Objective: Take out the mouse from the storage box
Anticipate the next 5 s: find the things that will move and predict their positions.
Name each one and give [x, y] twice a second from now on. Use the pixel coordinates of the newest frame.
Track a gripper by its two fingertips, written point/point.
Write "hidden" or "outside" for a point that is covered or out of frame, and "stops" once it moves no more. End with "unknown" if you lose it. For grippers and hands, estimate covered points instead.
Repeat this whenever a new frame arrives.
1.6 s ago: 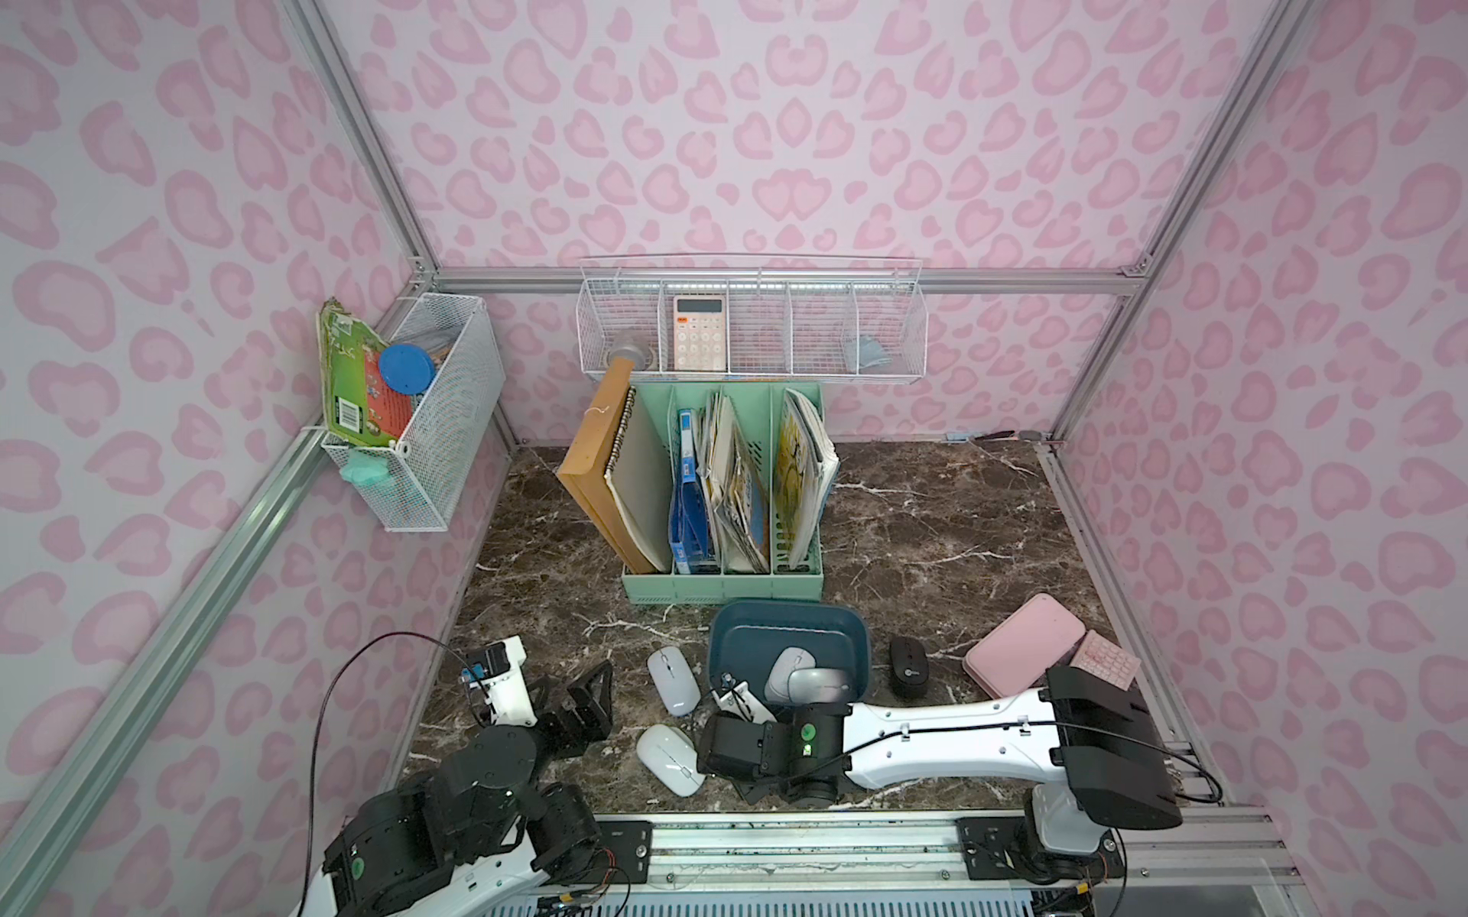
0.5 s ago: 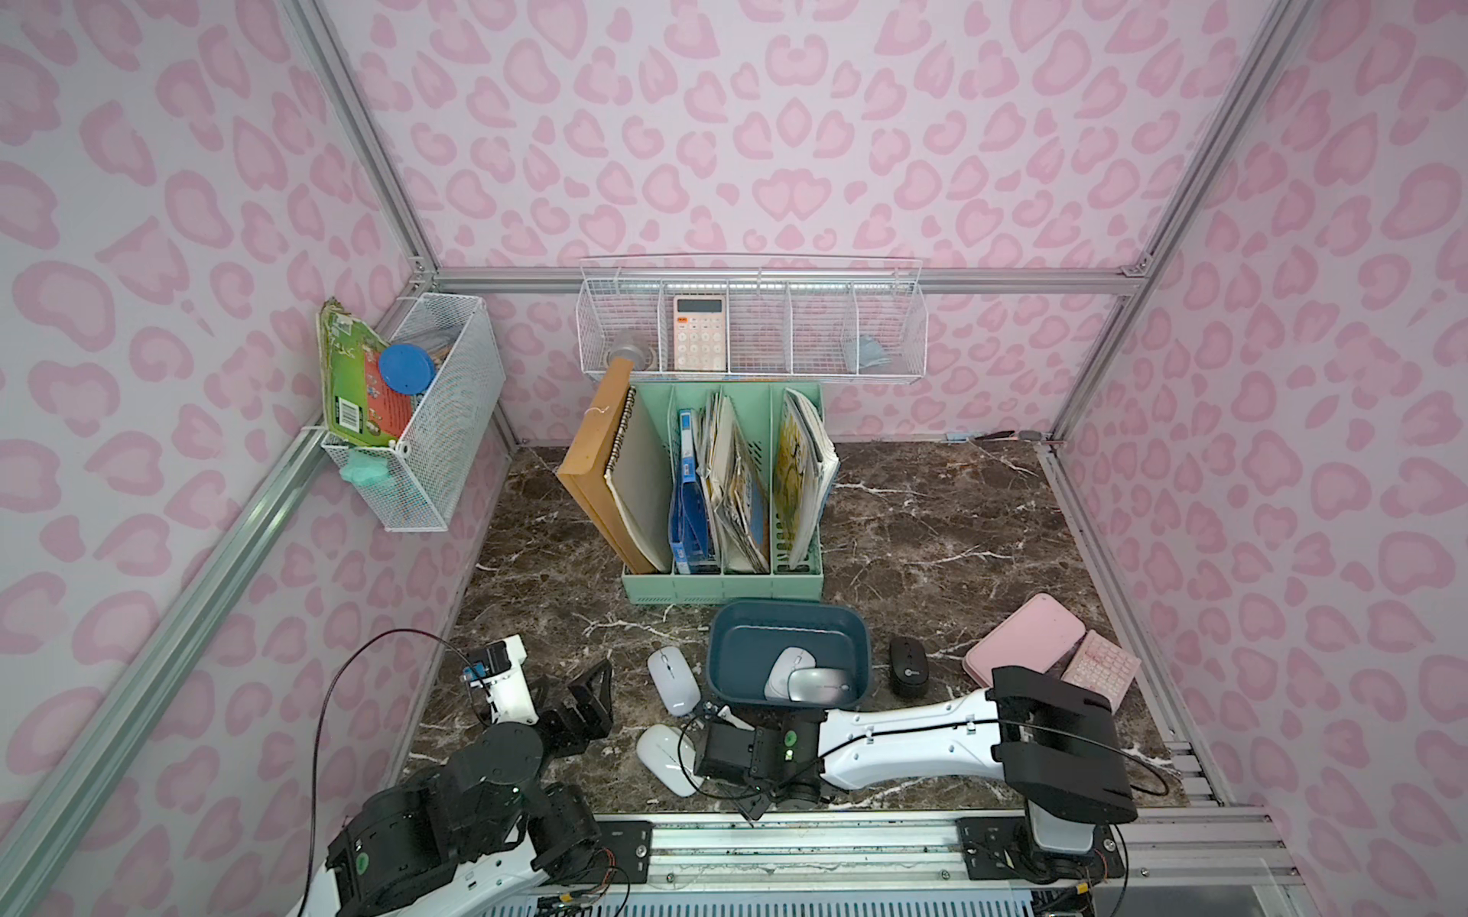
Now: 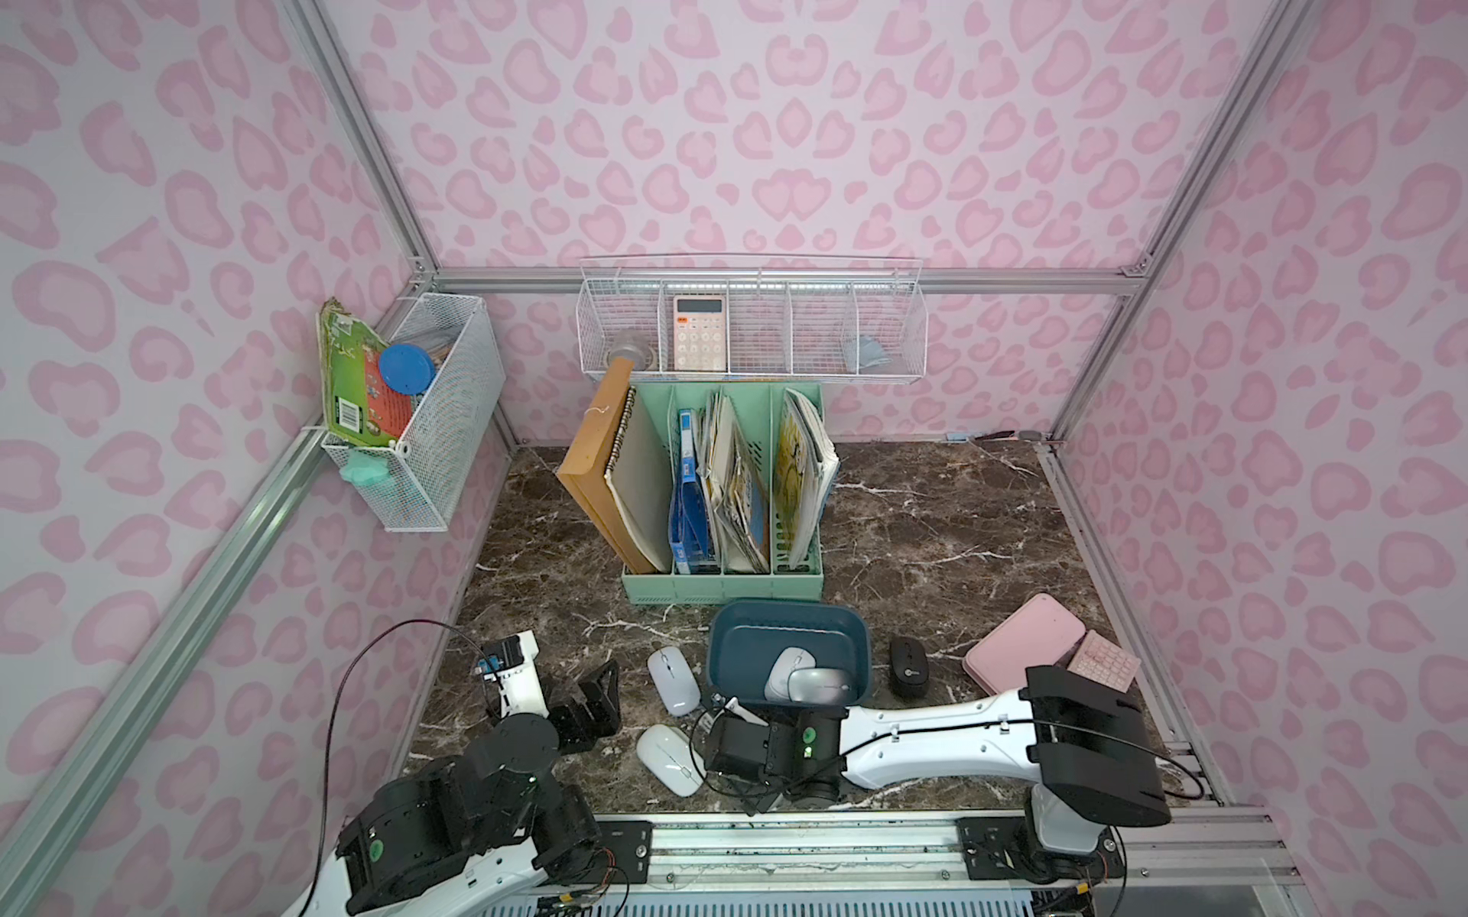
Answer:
white mouse: [789, 674] [789, 674] [789, 674] [789, 674] [789, 674] [787, 674] [763, 674] [754, 671] stops
robot's left gripper: [555, 681]/[612, 666] [598, 660]/[664, 655] [720, 648]/[781, 662] [775, 659]/[822, 671] [790, 666]/[828, 678] [806, 660]/[843, 672] [798, 673]/[840, 688] [793, 672]/[839, 691] [788, 664]/[826, 684] stops
robot's right gripper: [730, 778]/[764, 736] [805, 682]/[848, 656] [878, 659]/[924, 652] [891, 664]/[937, 662] [882, 670]/[927, 665] stops

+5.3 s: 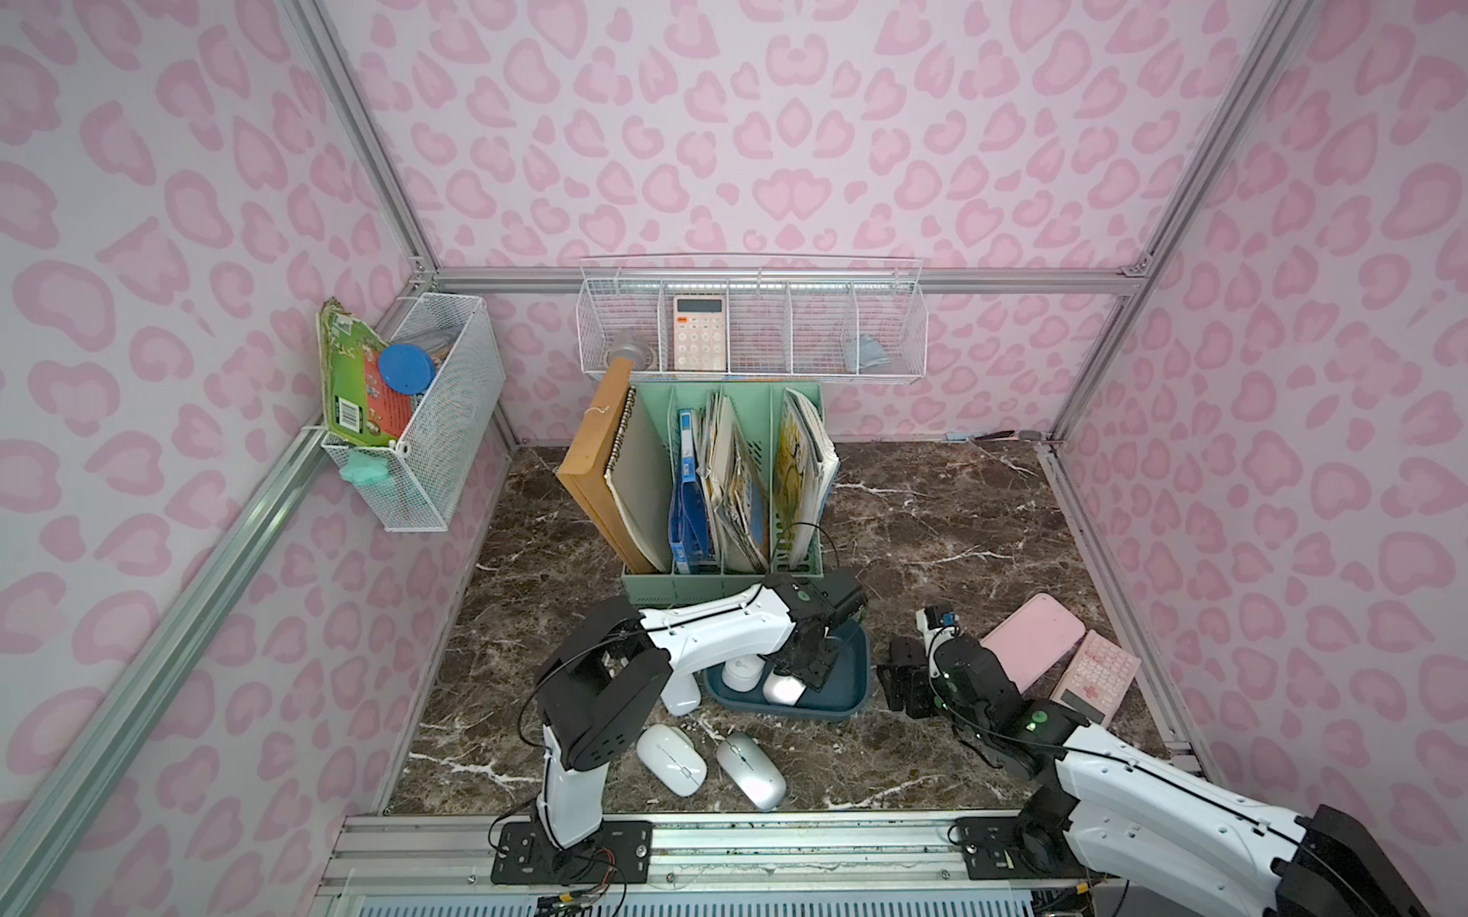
silver mouse: [794, 681] [794, 673] [803, 705] [820, 742] [831, 762] stops
robot's left gripper: [791, 652]/[823, 669] [791, 640]/[824, 657] [803, 663]/[836, 684] [826, 712]/[857, 741] [842, 730]/[871, 759] [839, 736]/[869, 767] [831, 714]/[873, 755] [728, 665]/[784, 695] [591, 655]/[658, 656] [562, 664]/[626, 657] [563, 664]/[627, 657]
robot's right gripper: [878, 669]/[923, 664] [878, 666]/[924, 661] [882, 663]/[928, 658] [902, 652]/[948, 655] [906, 656]/[953, 660] [907, 656]/[953, 660] [904, 654]/[951, 658] [834, 648]/[881, 639] [735, 657]/[784, 639] [715, 656]/[767, 641] [733, 659]/[779, 648]

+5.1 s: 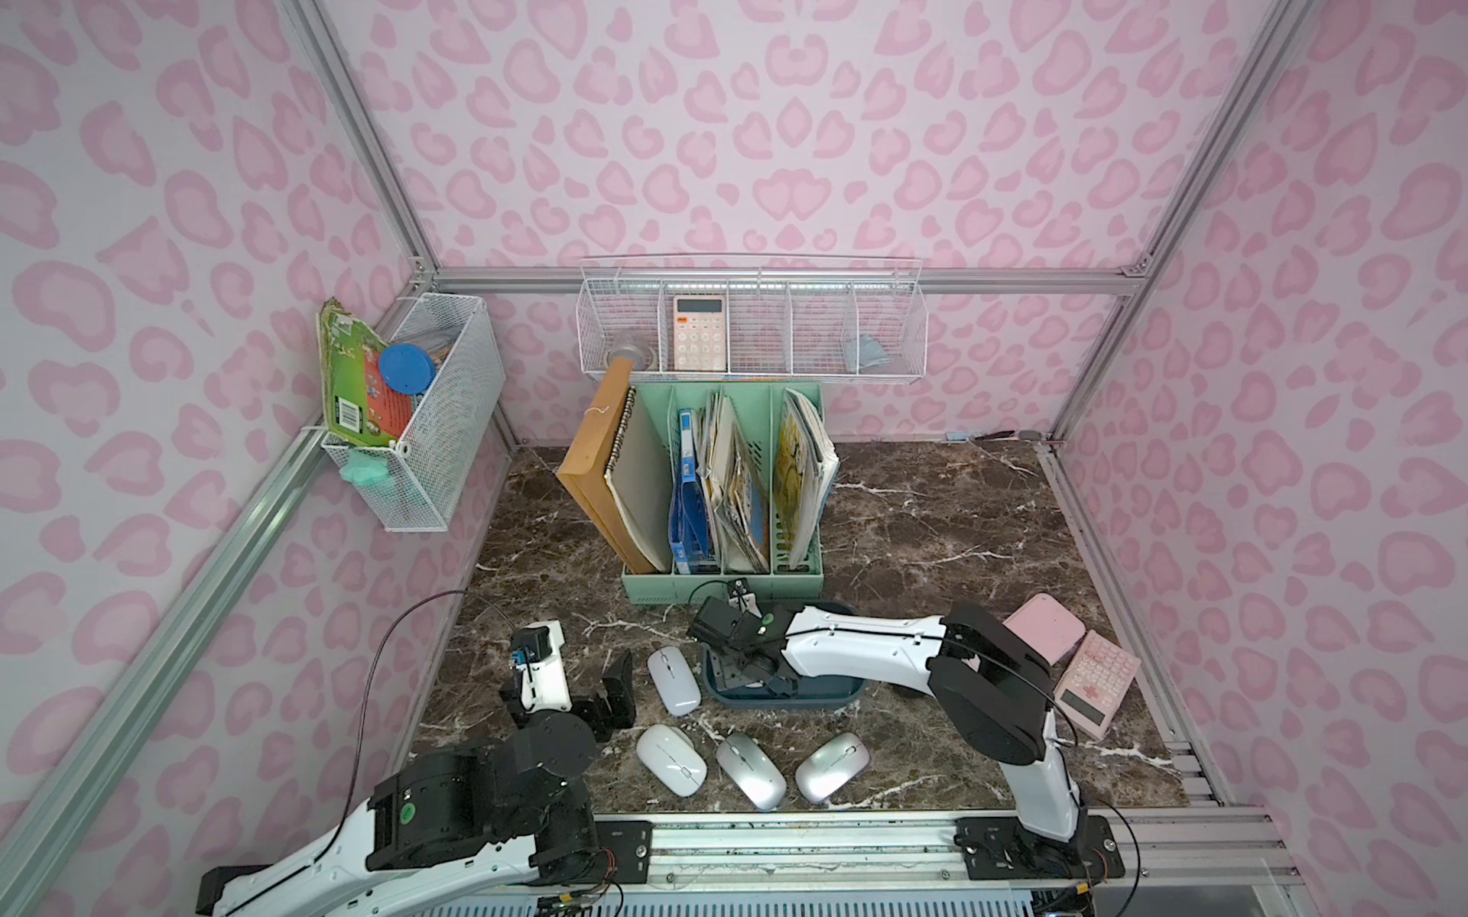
white mouse: [741, 663] [746, 662] [755, 658] hidden hidden hidden hidden hidden [890, 740] stops
robot's left gripper: [562, 664]/[626, 657] [563, 664]/[627, 657] [564, 664]/[628, 657] [563, 664]/[628, 657] [563, 663]/[628, 657] [563, 663]/[629, 656] [561, 663]/[627, 655] [560, 663]/[627, 656] [561, 662]/[628, 654] [611, 633]/[680, 628] [560, 607]/[617, 577]
robot's right gripper: [726, 663]/[773, 651] [737, 663]/[771, 654] [747, 651]/[783, 642] [786, 659]/[824, 650] [845, 693]/[885, 689] [879, 734]/[918, 733] [875, 746]/[913, 746] [870, 745]/[913, 744] [875, 694]/[924, 694] [892, 609]/[952, 618] [942, 563]/[1009, 573]

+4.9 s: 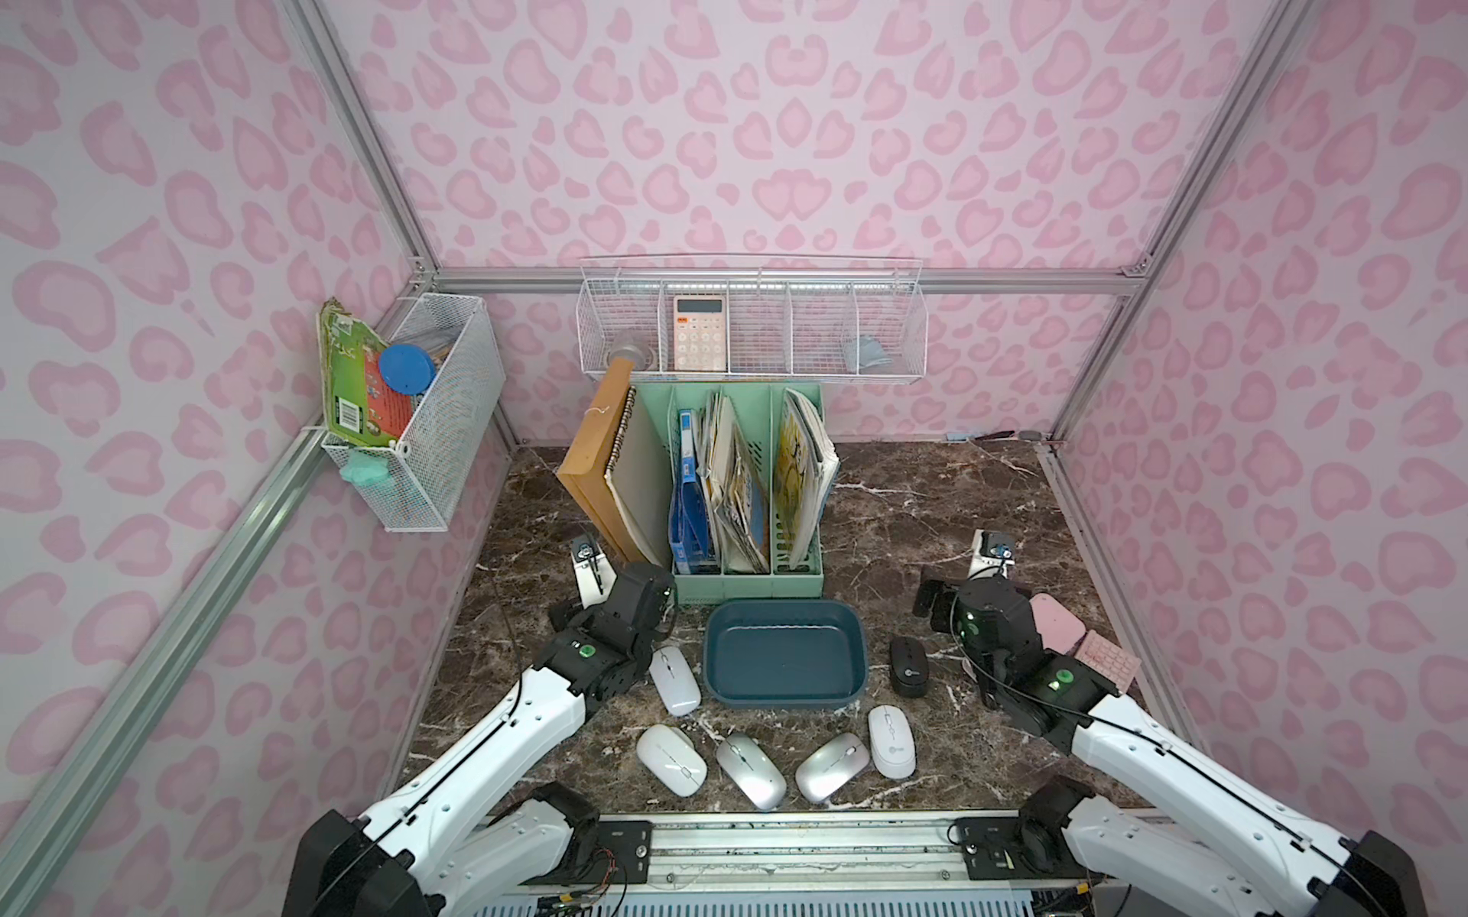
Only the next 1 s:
robot's left gripper: [570, 603]/[630, 576] [523, 612]/[580, 583] [538, 596]/[592, 578]
robot's right gripper: [924, 568]/[989, 576] [978, 556]/[1046, 567] [972, 569]/[1038, 574]

